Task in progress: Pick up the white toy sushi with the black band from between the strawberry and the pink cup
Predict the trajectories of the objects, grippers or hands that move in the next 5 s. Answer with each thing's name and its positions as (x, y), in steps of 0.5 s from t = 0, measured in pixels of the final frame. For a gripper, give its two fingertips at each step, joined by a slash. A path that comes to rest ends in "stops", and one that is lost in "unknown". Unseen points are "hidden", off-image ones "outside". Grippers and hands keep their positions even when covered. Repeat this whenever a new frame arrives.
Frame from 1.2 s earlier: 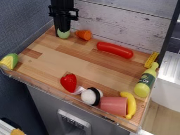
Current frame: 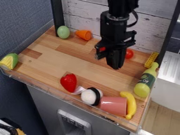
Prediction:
white toy sushi with black band: (92, 96) (92, 96) (92, 96) (96, 94) (96, 92) (98, 91) (98, 82) (95, 60) (85, 27) (58, 12) (45, 12)
black robot gripper: (116, 69)/(120, 67) (106, 83)/(116, 79) (88, 92)/(112, 88) (90, 102)/(111, 95) (92, 105)/(107, 96) (93, 103)/(107, 96) (92, 94)/(107, 90) (87, 70)/(104, 72) (77, 32)/(88, 36) (50, 19)/(61, 20) (36, 18)/(48, 19)

